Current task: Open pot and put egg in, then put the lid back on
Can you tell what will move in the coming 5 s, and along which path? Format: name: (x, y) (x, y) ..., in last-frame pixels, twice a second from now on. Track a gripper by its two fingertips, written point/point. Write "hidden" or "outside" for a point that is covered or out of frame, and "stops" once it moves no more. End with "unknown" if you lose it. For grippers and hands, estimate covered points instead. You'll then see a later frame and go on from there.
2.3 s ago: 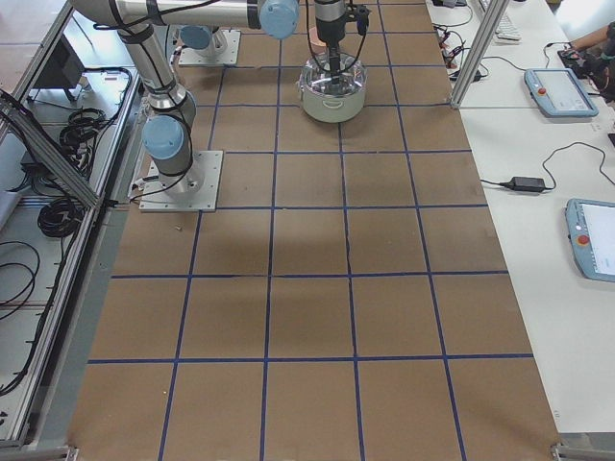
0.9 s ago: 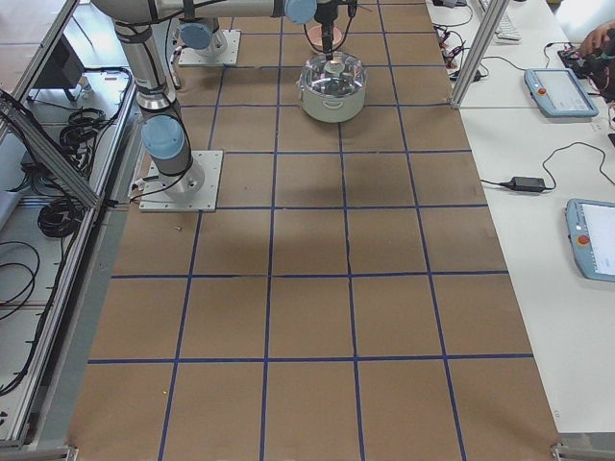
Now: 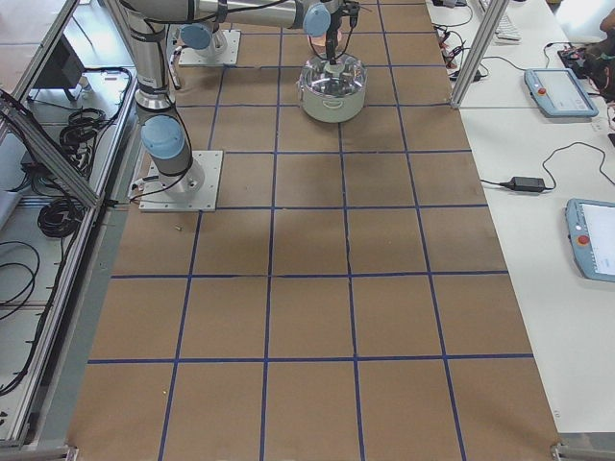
glass pot lid: (332, 74) (332, 74) (332, 74) (334, 73) (337, 75) (342, 81) (344, 86) (340, 92) (334, 94) stops
robot's left gripper: outside outside outside outside (322, 7)/(324, 18) (325, 21)/(326, 32) (324, 30)/(325, 41) stops
robot's right gripper: (335, 47)/(333, 64) (335, 50)/(334, 67) (335, 53)/(333, 68) (335, 55)/(334, 68) (337, 56)/(336, 65) (342, 58)/(342, 67) (346, 68)/(347, 78) (341, 74)/(342, 85) (337, 76)/(338, 88) stops

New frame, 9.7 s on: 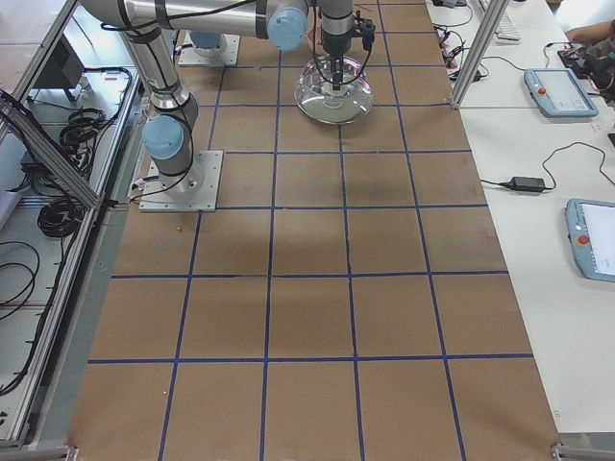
glass pot lid: (333, 95) (333, 95) (333, 95) (333, 95) (333, 95) (333, 95) (333, 95) (332, 94) (332, 92) (332, 88) (333, 73)
robot's left gripper: (321, 41)/(321, 48) (321, 39)/(322, 46) (320, 25)/(321, 32) (332, 24)/(334, 32) (337, 52)/(340, 61) (334, 72)/(336, 81) (331, 79)/(333, 89) (331, 79)/(333, 89) (332, 71)/(333, 83) (327, 40)/(328, 53) outside/(319, 6)
robot's right gripper: (336, 77)/(337, 89) (336, 77)/(337, 88) (336, 77)/(337, 88) (336, 77)/(337, 89) (336, 77)/(337, 89) (336, 77)/(337, 89) (335, 78)/(336, 89) (335, 78)/(336, 89) (335, 78)/(336, 89) (334, 68)/(334, 79) (334, 47)/(335, 57)

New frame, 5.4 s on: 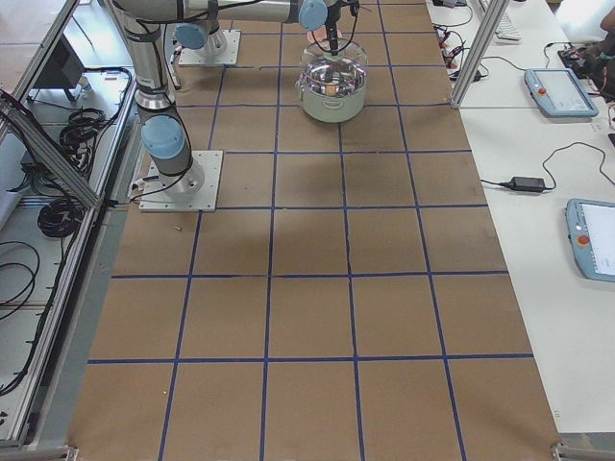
glass pot lid: (333, 60) (332, 63) (331, 66) (330, 68) (332, 69) (333, 70) stops
robot's right gripper: (333, 45)/(334, 55) (328, 53)/(330, 62) (327, 56)/(328, 65) (328, 55)/(330, 65) (330, 55)/(332, 64) (330, 56)/(332, 65) (332, 56)/(334, 65) (332, 56)/(335, 66) (332, 57)/(335, 66) (332, 58)/(334, 67) (332, 50)/(337, 67)

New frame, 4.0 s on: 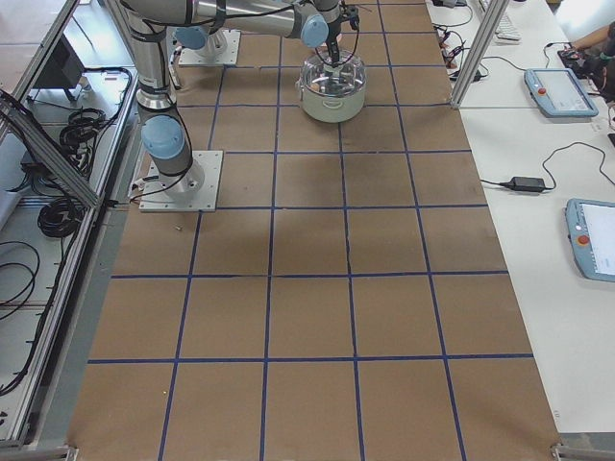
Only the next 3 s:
robot's right gripper: (332, 57)/(335, 66) (332, 58)/(334, 67) (332, 50)/(337, 67) (348, 48)/(351, 68) (346, 54)/(346, 74) (339, 60)/(340, 78) (340, 65)/(341, 84)

